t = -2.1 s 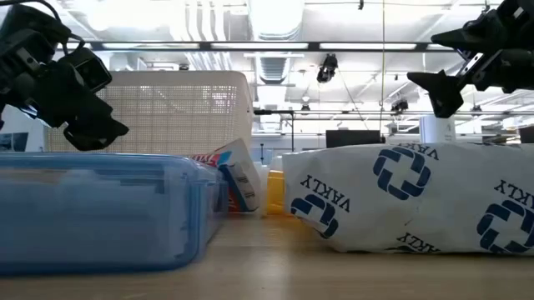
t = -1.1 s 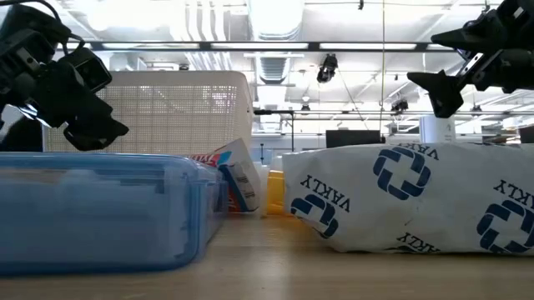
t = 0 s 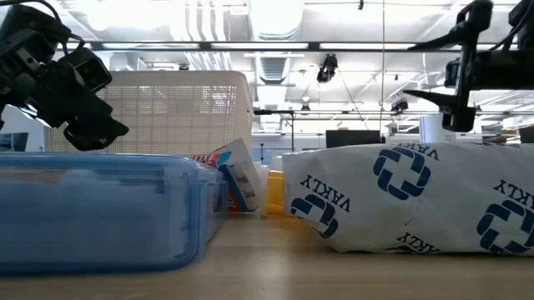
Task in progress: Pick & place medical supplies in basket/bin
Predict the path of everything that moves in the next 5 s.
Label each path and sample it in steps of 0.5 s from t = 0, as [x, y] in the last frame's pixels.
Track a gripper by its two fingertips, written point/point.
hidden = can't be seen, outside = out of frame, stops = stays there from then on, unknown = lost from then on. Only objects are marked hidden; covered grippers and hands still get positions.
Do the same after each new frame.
robot's right gripper: [404, 54]/[401, 92] [402, 60]/[399, 94] [390, 3]/[385, 42] [407, 87]/[428, 108] [379, 154]/[389, 156] [389, 206]/[391, 198] [381, 207]/[381, 200] [354, 179]/[357, 179] outside/[219, 22] [193, 54]/[208, 70] [185, 16]/[202, 40]

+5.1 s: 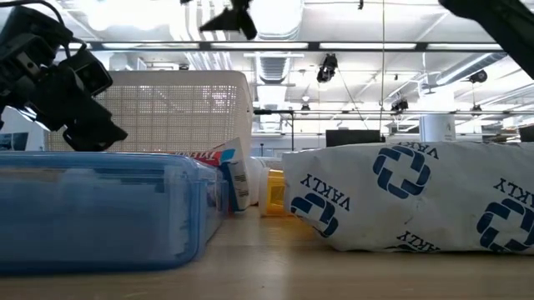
robot's left gripper: [122, 127]/[110, 111] [120, 120]/[113, 98] [73, 16]/outside outside outside outside outside outside outside outside outside
robot's right gripper: [184, 0]/[201, 26] outside outside outside outside outside outside/[205, 7] [206, 1]/[221, 26] [211, 5]/[222, 27] [214, 12]/[225, 32] [218, 17]/[229, 36]

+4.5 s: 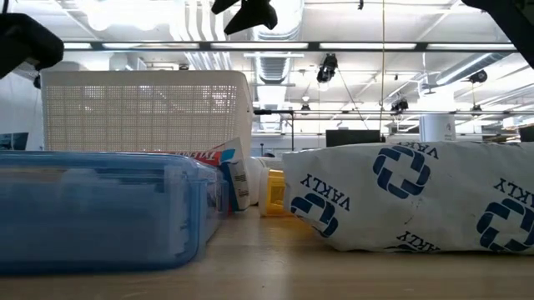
green packet: hidden hidden hidden hidden [95, 21] [148, 44] hidden hidden hidden hidden hidden
robot's left gripper: outside outside outside outside outside [171, 54]/[176, 55] [183, 80]/[186, 79] [165, 91]/[171, 93] [151, 44]/[159, 40] [140, 32]/[147, 23] [142, 43]/[149, 35]
robot's right gripper: [214, 12]/[225, 32] [218, 17]/[229, 36] [218, 18]/[229, 36] [224, 7]/[233, 26] outside outside/[268, 3] [285, 2]/[294, 21] [309, 80]/[327, 88] [345, 154]/[372, 153] [323, 183]/[347, 185] [340, 201]/[359, 202]

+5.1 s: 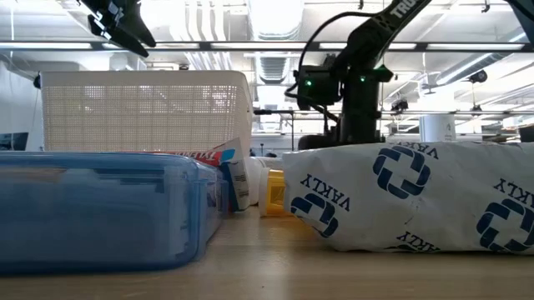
small white tube: hidden [313, 111] [240, 51] hidden hidden hidden hidden hidden hidden hidden hidden
robot's left gripper: [142, 43]/[150, 35] [141, 40]/[149, 31] [132, 24]/[141, 11] [109, 15]/outside [121, 37]/[130, 22] [134, 47]/[142, 34] [134, 47]/[141, 34] [134, 45]/[140, 28] [134, 45]/[140, 28] [136, 48]/[143, 32] [134, 34]/[140, 17]
robot's right gripper: [345, 203]/[361, 204] [305, 115]/[309, 117] [225, 52]/[228, 56] [201, 61]/[214, 76] [269, 70]/[285, 82] [352, 98]/[350, 106] [395, 142]/[392, 148] [390, 179]/[384, 181] [393, 210]/[383, 207] [346, 176]/[353, 177] [261, 32]/[272, 43]

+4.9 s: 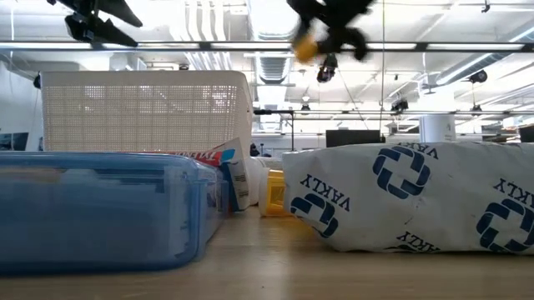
small red bottle: hidden hidden hidden hidden hidden hidden hidden [268, 69] [215, 70] [203, 79] hidden
robot's left gripper: [136, 38]/[142, 21] [117, 23]/[122, 5] [115, 24]/[121, 8] [129, 39]/[135, 26] [130, 40]/[136, 28] [130, 41]/[136, 29] [131, 42]/[137, 30] [130, 41]/[136, 29] [121, 32]/[126, 19] [119, 35]/[124, 24] [126, 44]/[132, 34]
robot's right gripper: [287, 49]/[300, 59] [206, 62]/[216, 73] [219, 78]/[240, 91] [294, 115]/[322, 118] [295, 172]/[326, 178] [315, 200]/[338, 202] [332, 129]/[338, 130] [263, 73]/[267, 78] [199, 71]/[204, 76] [198, 72]/[211, 86] [209, 64]/[224, 77]

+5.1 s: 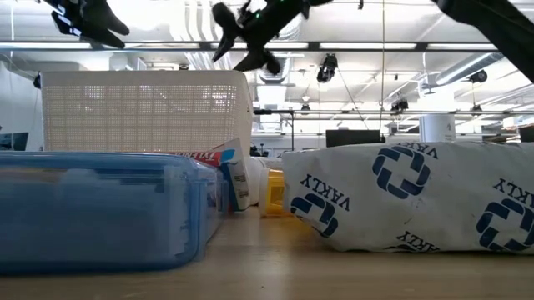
robot's left gripper: [127, 45]/[132, 35] [148, 36]/[152, 25] [147, 37]/[149, 26] [119, 5]/outside outside outside [94, 33]/outside [99, 38]/[94, 5] [102, 44]/[99, 13] stops
robot's right gripper: [214, 59]/[229, 72] [223, 14]/[240, 29] [241, 5]/[262, 23] outside/[303, 11] [278, 1]/[305, 22] [294, 75]/[327, 85] [278, 131]/[300, 136] [266, 159]/[284, 165] [256, 182]/[274, 187] [253, 185]/[271, 189] [256, 195]/[269, 197]

